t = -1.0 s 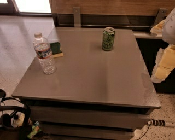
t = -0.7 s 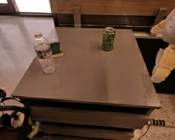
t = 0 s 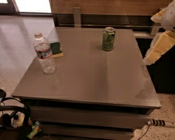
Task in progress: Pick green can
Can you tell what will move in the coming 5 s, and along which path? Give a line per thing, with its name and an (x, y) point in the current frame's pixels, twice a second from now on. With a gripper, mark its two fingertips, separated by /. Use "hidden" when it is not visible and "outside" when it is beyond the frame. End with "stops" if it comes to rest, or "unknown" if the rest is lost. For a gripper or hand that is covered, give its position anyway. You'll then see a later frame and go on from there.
robot gripper with yellow fingers: (146, 63)/(152, 19) (137, 57)/(150, 20) (129, 47)/(148, 15) (125, 45)/(144, 15) (121, 42)/(140, 15) (116, 40)/(135, 16) (110, 41)/(128, 19) (107, 43)/(124, 23) (103, 43)/(119, 25) (99, 44)/(113, 28) (99, 42)/(107, 31)

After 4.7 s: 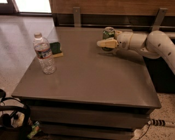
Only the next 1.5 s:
robot gripper with yellow fingers: (98, 44)/(110, 30) (99, 41)/(105, 32) (99, 40)/(103, 33) (99, 38)/(103, 31)

